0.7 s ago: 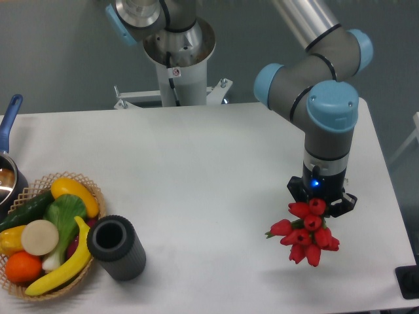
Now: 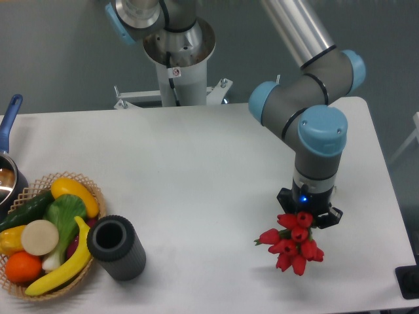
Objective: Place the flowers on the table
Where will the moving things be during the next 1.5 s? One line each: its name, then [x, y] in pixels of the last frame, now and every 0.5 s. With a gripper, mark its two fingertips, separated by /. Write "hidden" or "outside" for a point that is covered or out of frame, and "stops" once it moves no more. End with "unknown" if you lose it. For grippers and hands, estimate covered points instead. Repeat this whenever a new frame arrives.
red tulip bouquet: [295, 236] [283, 245] [284, 258] [283, 258]
gripper: [311, 229]/[302, 225] [300, 241]/[282, 232] [312, 244]/[276, 229] [316, 240]/[279, 225]

